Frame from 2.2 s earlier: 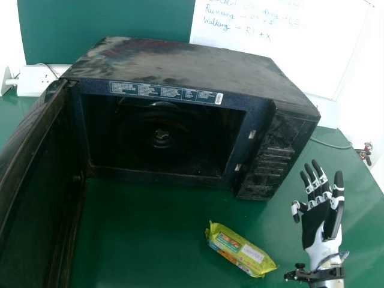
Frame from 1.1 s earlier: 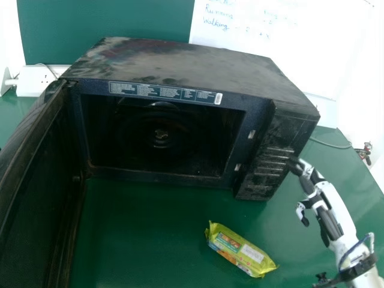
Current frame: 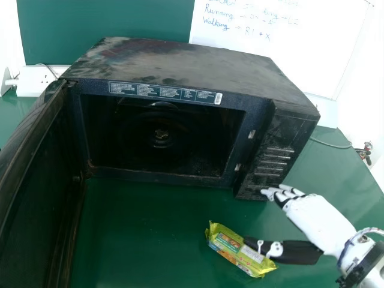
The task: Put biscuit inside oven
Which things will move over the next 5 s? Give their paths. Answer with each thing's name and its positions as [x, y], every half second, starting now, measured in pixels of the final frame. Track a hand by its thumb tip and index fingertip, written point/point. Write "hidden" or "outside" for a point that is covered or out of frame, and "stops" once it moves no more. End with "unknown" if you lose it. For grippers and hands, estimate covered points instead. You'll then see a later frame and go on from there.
right robot hand: [244, 240]/[260, 191] [241, 253]/[253, 204] [237, 261]/[248, 211] [230, 263]/[240, 214] [227, 264]/[238, 215] [228, 268]/[239, 221] [228, 270]/[237, 226] [227, 267]/[238, 226] [227, 263]/[239, 225] [226, 259]/[240, 223] [225, 254]/[242, 225]

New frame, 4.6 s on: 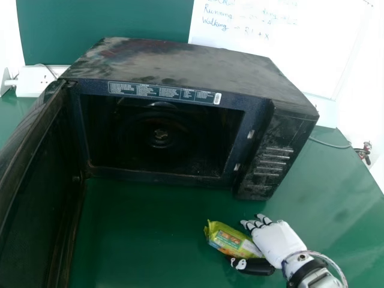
green biscuit packet: [239, 245] [240, 244] [242, 242] [243, 241] [236, 234] [226, 227] [207, 216] [192, 199] [183, 177] [177, 159] [177, 147]
right robot hand: [226, 258]/[240, 223] [225, 252]/[243, 225] [223, 247]/[246, 227] [223, 242]/[247, 227] [217, 233]/[242, 221] [209, 226]/[236, 212] [191, 216]/[218, 200] [176, 198]/[203, 181] [165, 176]/[192, 160] [157, 157]/[185, 142] [155, 145]/[182, 131]

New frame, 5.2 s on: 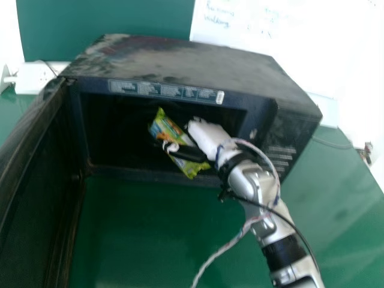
green biscuit packet: [178, 143] [180, 134] [182, 130] [183, 130] [180, 134] [173, 141] [166, 147] stops
right robot hand: [154, 142]/[182, 128] [159, 131]/[185, 120] [161, 127]/[186, 117] [162, 127]/[187, 117] [162, 128]/[185, 116] [159, 130]/[182, 114] [156, 133]/[178, 112] [154, 125]/[176, 105] [151, 118]/[174, 98] [161, 131]/[177, 103] [181, 156]/[194, 124]

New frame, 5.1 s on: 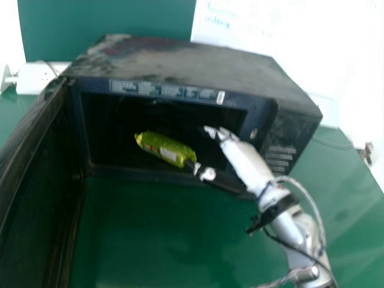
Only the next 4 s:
black microwave oven door: [37, 204] [37, 204] [37, 204] [37, 204] [39, 205] [74, 197] [158, 178] [164, 142] [163, 144]
left robot hand: outside outside outside outside outside outside [54, 239]/[65, 166] [76, 250]/[89, 183] [80, 249]/[89, 187]
right robot hand: [185, 162]/[199, 128] [205, 190]/[210, 146] [271, 183]/[252, 152] [348, 166]/[300, 154] [370, 160]/[323, 153] [369, 159]/[332, 152] [355, 162]/[329, 152] [370, 154]/[330, 150] [373, 155]/[331, 149]

